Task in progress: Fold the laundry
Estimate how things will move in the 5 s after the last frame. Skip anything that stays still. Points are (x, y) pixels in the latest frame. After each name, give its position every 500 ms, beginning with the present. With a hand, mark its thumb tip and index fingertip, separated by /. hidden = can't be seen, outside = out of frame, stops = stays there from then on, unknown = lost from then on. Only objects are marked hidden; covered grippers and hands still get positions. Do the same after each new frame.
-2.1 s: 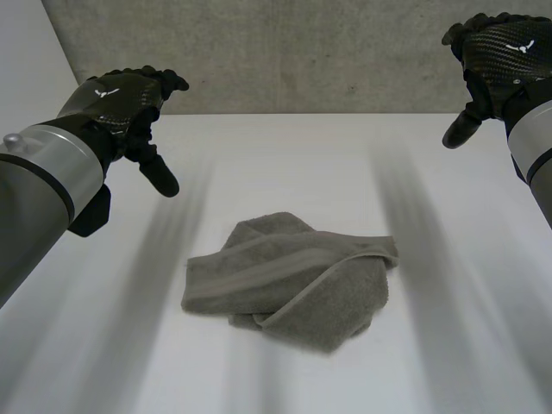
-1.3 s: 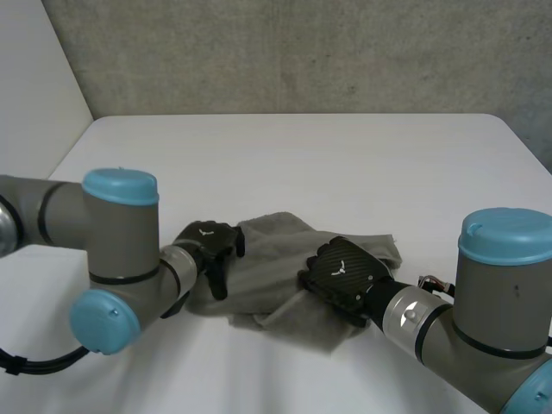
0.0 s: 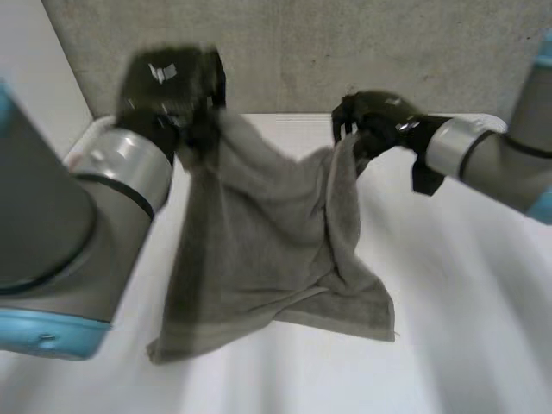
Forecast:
gray towel: (272, 246) (266, 266) (266, 266) (265, 265) (265, 263) (264, 261) (269, 257) (275, 252) (282, 247) stops
left robot hand: (205, 148)/(219, 108) (143, 188)/(139, 108) (145, 225)/(149, 142) (146, 248)/(155, 164) (146, 252)/(156, 168) (147, 255)/(156, 171) (148, 259)/(158, 174) (150, 262)/(160, 177) (151, 265)/(162, 180) stops
right robot hand: (357, 155)/(337, 141) (365, 189)/(336, 119) (371, 279)/(336, 218) (382, 323)/(346, 271) (400, 297)/(373, 256) (419, 271)/(399, 242) (398, 289)/(376, 255) (366, 318)/(340, 274) (335, 348)/(304, 294) (322, 349)/(294, 298) (314, 343)/(290, 298)

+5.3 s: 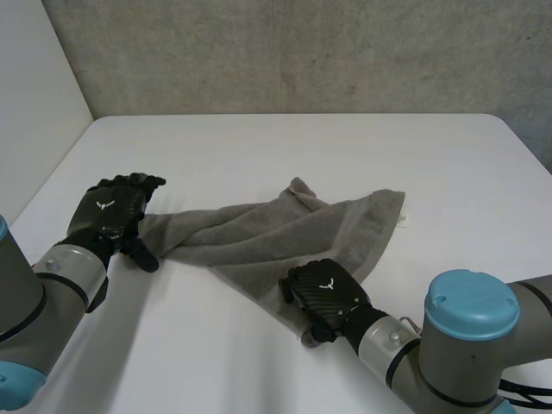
gray towel: (283, 246) (282, 242) (281, 237) (298, 238) (312, 242) (310, 243) (310, 243) (301, 174) (290, 87) (276, 13) (274, 209)
left robot hand: (153, 268)/(164, 182) (154, 269)/(165, 183) (155, 270)/(166, 184) (164, 279)/(182, 195) (175, 313)/(208, 238) (181, 300)/(205, 256) (181, 288)/(201, 260) outside outside outside (154, 251)/(162, 233)
right robot hand: (310, 340)/(288, 298) (312, 319)/(292, 283) (315, 298)/(295, 267) (394, 254)/(382, 229) (471, 222)/(464, 201) (467, 226)/(460, 206) (467, 227)/(459, 207) outside outside outside (400, 229)/(384, 210)

